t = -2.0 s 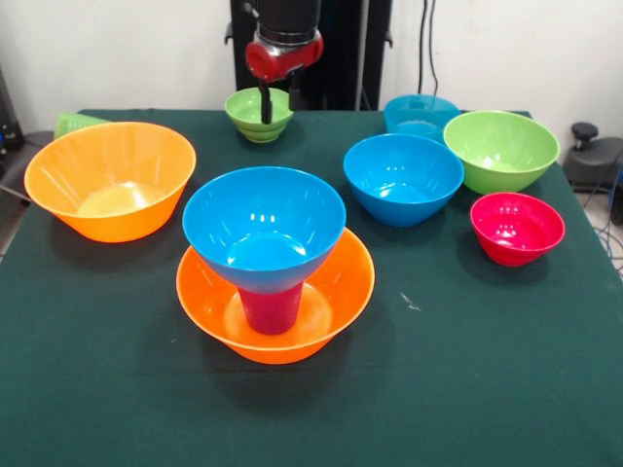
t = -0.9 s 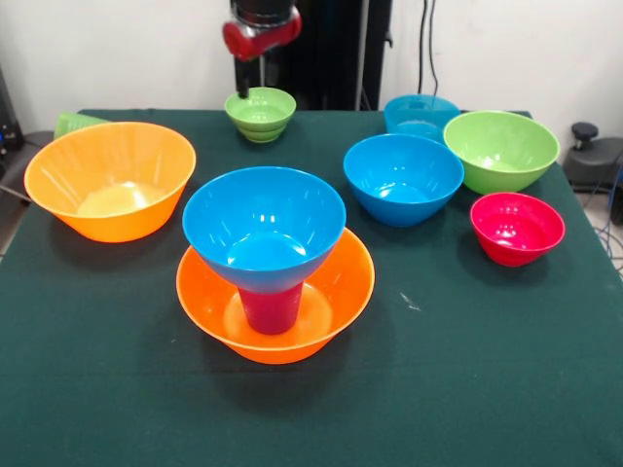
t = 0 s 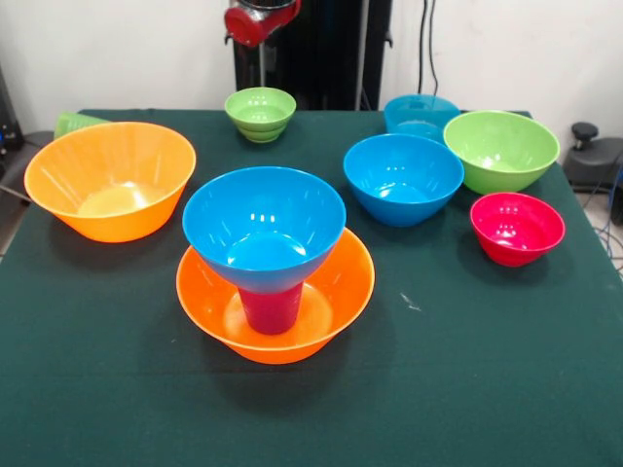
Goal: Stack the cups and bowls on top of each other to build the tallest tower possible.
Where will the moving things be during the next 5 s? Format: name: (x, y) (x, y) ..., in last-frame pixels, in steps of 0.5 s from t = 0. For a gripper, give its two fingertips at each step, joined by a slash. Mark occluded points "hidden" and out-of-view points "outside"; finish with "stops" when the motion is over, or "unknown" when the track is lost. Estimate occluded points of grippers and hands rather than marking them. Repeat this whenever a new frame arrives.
gripper: (269, 67)/(253, 81) (275, 71)/(259, 84) (263, 71)/(246, 84) (271, 86)/(256, 99) (276, 97)/(263, 111) (274, 100)/(261, 114) (274, 105)/(262, 118) (280, 109)/(268, 123) (284, 113)/(273, 128) stops

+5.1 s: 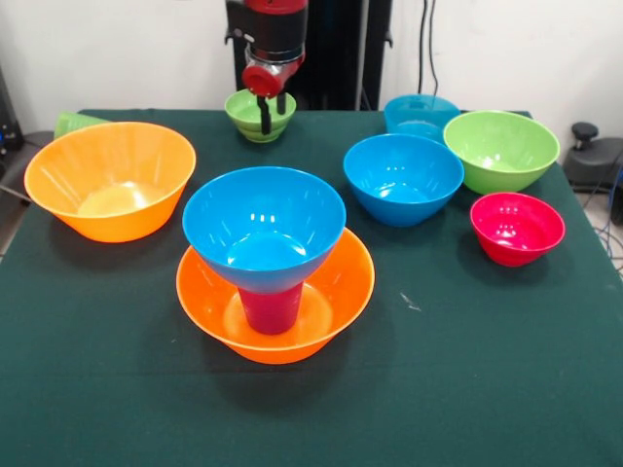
small green ribbed bowl: (260, 113) (260, 109) (258, 105) (257, 101) stops
gripper: (281, 112)/(270, 127) (277, 110)/(267, 125) (272, 108)/(262, 122) (271, 104)/(261, 119) (269, 102)/(259, 116) (268, 97)/(254, 110) (275, 94)/(257, 105) (290, 88)/(268, 98) (293, 66)/(269, 75) (287, 56)/(266, 65) (280, 55)/(264, 66)

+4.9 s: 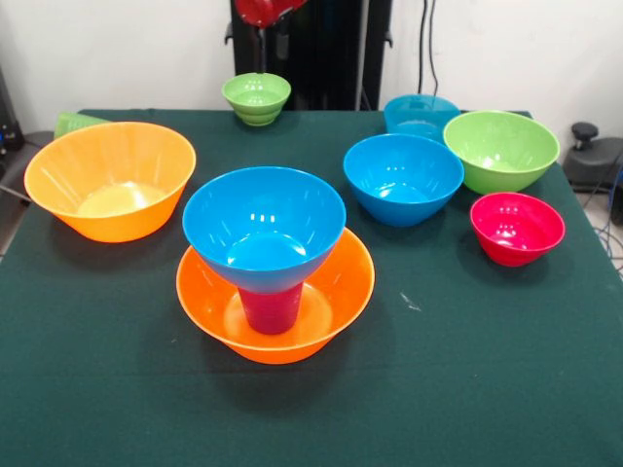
gripper: (282, 56)/(266, 67) (266, 50)/(251, 62) (236, 43)/(218, 54) (207, 35)/(187, 44) (224, 32)/(208, 42) (245, 39)/(228, 49) (250, 42)/(233, 51) (245, 46)/(228, 54) (242, 57)/(223, 63) (241, 64)/(223, 70) (251, 68)/(233, 73)

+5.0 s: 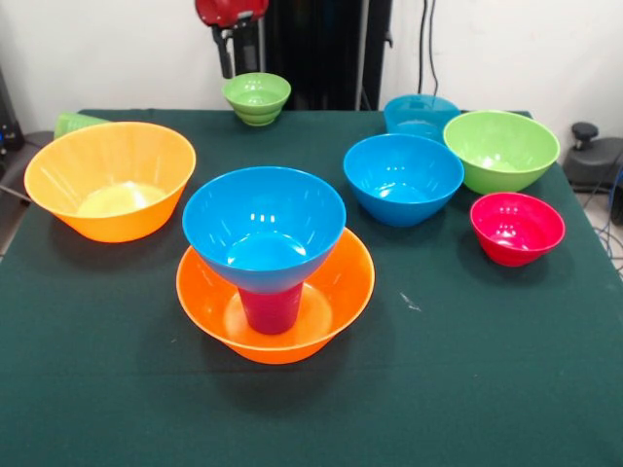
gripper: (249, 67)/(231, 73) (266, 71)/(250, 78) (266, 74)/(251, 83) (257, 77)/(240, 84) (235, 82)/(215, 88) (240, 86)/(222, 94) (255, 92)/(240, 102) (248, 91)/(234, 102) (240, 84)/(226, 95) (236, 82)/(222, 93) (234, 84)/(224, 93)

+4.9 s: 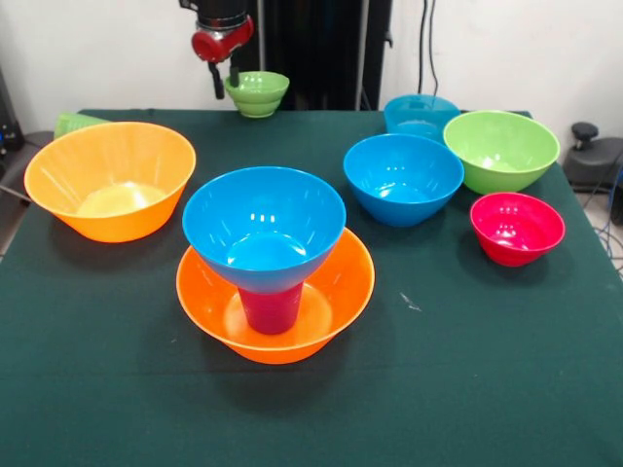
small green ribbed bowl: (256, 92) (249, 88) (244, 86) (240, 84) (232, 85) (227, 86) (226, 75) (232, 49) (250, 16) hidden hidden
gripper: (235, 83)/(222, 94) (226, 86)/(226, 86) (219, 85)/(219, 85) (219, 82)/(219, 82) (213, 81)/(213, 81) (204, 84)/(204, 84) (196, 73)/(196, 73) (195, 44)/(195, 44) (214, 1)/(214, 1) outside outside

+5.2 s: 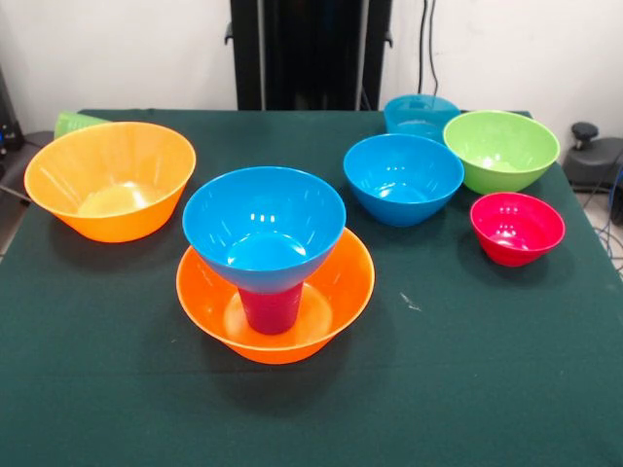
small green ribbed bowl: hidden (294, 7) (293, 36) (287, 61) (277, 63) (265, 59) (273, 77) (276, 87) (248, 63) (252, 69) (260, 77)
gripper: outside outside (261, 35)/(261, 35) (255, 65)/(255, 65) (240, 60)/(240, 60) (226, 57)/(226, 57) (238, 82)/(238, 82) (239, 92)/(239, 92) (206, 68)/(206, 68) (206, 73)/(206, 73) (220, 93)/(220, 93)

